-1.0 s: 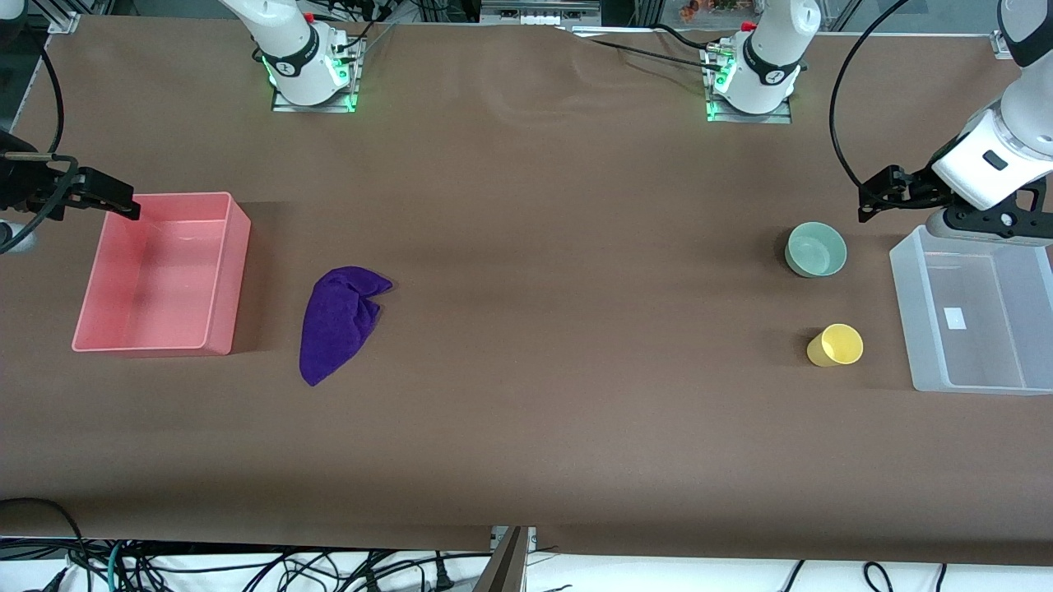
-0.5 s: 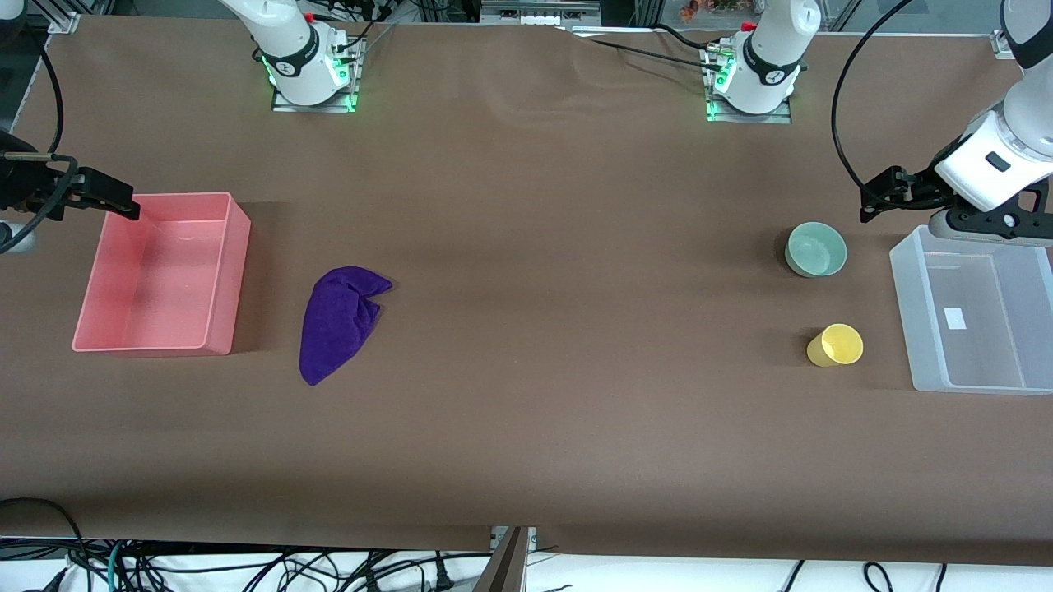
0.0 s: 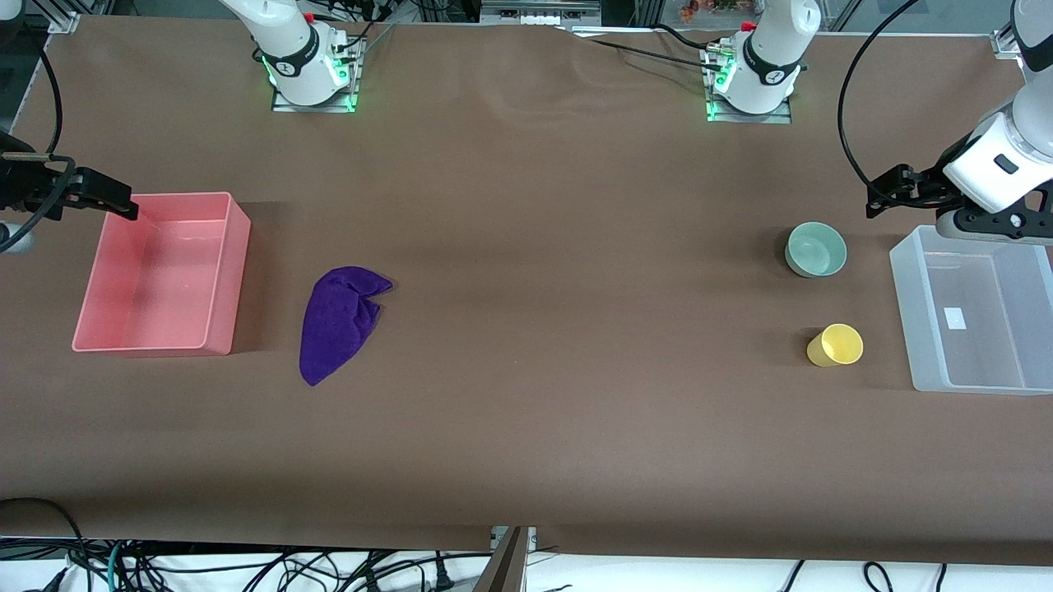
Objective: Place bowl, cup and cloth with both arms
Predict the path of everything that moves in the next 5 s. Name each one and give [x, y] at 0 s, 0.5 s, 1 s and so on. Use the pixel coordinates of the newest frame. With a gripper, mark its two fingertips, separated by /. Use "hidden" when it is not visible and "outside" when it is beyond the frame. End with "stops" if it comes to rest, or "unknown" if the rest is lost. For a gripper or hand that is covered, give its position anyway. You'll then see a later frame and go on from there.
purple cloth: [339, 322] [339, 322] [339, 322] [339, 322] [339, 322] [340, 321] [336, 316] [306, 303] [253, 284] [199, 265] [187, 267]
green bowl: [816, 250] [816, 250] [816, 250] [816, 250] [816, 250] [816, 250] [818, 249] [839, 254] [885, 269] [930, 285] [955, 293]
robot's left gripper: [871, 212]/[934, 217] [873, 214]/[936, 219] [882, 222]/[943, 225] [879, 245]/[933, 258] [841, 259]/[882, 282] [832, 264]/[857, 281] [837, 269]/[838, 270] [866, 258]/[867, 259] [992, 262]/[993, 263] [993, 293]/[995, 293] [984, 302]/[1009, 317]
robot's right gripper: [63, 213]/[132, 213] [63, 216]/[132, 216] [113, 256]/[176, 254] [231, 296]/[281, 291] [302, 308]/[345, 300] [323, 311]/[361, 303] [337, 308]/[343, 307] [257, 285]/[260, 284] [121, 249]/[124, 247] [133, 249]/[136, 247] [124, 257]/[147, 247]

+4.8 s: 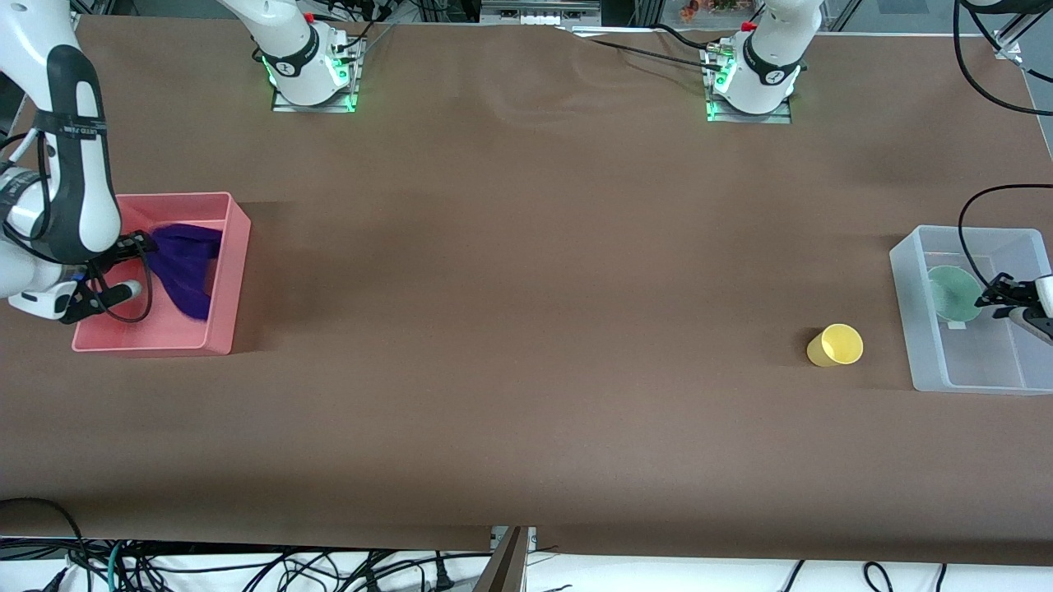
yellow cup: [836, 345] [836, 345] [836, 345] [836, 345] [847, 342] [889, 320] [940, 292] [960, 281] stops
robot's left gripper: [979, 302]/[993, 311] [951, 310]/[997, 339] [849, 336]/[893, 355] [838, 343]/[871, 357] [852, 350]/[854, 351] [922, 323]/[923, 324] [985, 286]/[986, 287] [968, 287]/[976, 292] [975, 271]/[1020, 297] [909, 242]/[970, 264] [881, 245]/[945, 261]
robot's right gripper: [141, 252]/[153, 246] [83, 252]/[132, 234] [91, 220]/[155, 208] [48, 198]/[119, 187] [68, 192]/[139, 186] [75, 195]/[146, 188] stops

